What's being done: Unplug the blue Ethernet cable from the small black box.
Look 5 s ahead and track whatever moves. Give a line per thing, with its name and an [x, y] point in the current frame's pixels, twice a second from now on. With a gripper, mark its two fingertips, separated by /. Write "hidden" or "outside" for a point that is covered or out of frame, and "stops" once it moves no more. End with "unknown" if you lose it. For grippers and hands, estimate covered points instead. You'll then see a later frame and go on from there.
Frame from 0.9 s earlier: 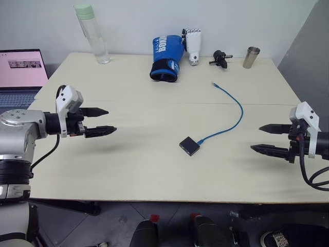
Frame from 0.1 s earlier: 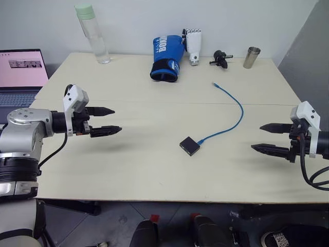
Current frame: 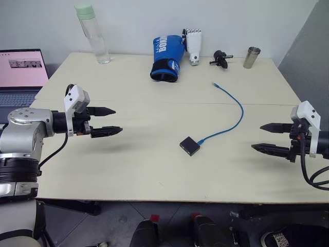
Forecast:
small black box: [189, 146] [187, 146] [188, 146] [188, 146] [188, 145] [190, 137] [195, 107] [202, 76] [196, 78] [190, 84] [191, 88]
blue Ethernet cable: [228, 117] [224, 117] [226, 117] [226, 117] [225, 116] [226, 112] [227, 102] [231, 90] [227, 91] [224, 91] [222, 94]
left gripper: [116, 112]/[123, 129] [140, 127]/[145, 149] [143, 147]/[152, 169] [144, 149]/[155, 171] [145, 148]/[156, 170] [146, 146]/[157, 168] [144, 135]/[156, 155] [151, 106]/[163, 124] [173, 78]/[186, 98] [185, 78]/[196, 95] [189, 81]/[194, 89]
right gripper: [260, 128]/[251, 146] [235, 130]/[232, 153] [209, 129]/[212, 150] [204, 132]/[207, 149] [203, 133]/[204, 143] [208, 129]/[208, 134] [216, 103]/[215, 105] [227, 71]/[227, 74] [223, 70]/[222, 74] [217, 73]/[216, 77] [215, 77]/[214, 82]

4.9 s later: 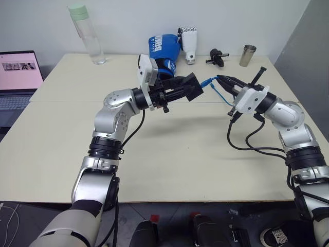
small black box: [191, 87] [188, 93] [181, 104] [178, 108] [178, 107] [178, 108] [176, 108] [172, 110] [171, 110] [167, 110] [153, 109]
blue Ethernet cable: [223, 93] [218, 98] [215, 105] [214, 108] [214, 108] [214, 109] [218, 110] [223, 113] [222, 115] [224, 117] [226, 119]
left gripper: [190, 79]/[195, 88] [187, 86]/[190, 93] [182, 97]/[182, 103] [180, 101]/[179, 107] [179, 100]/[179, 107] [179, 100]/[179, 107] [177, 101]/[177, 108] [174, 102]/[173, 109] [173, 103]/[173, 110] [169, 103]/[169, 110] [154, 104]/[156, 110]
right gripper: [217, 75]/[215, 79] [208, 85]/[207, 95] [206, 86]/[203, 105] [197, 93]/[194, 113] [190, 102]/[188, 116] [188, 106]/[187, 113] [195, 109]/[195, 113] [203, 113]/[203, 116] [203, 118]/[200, 123] [208, 120]/[200, 131] [205, 110]/[195, 124]

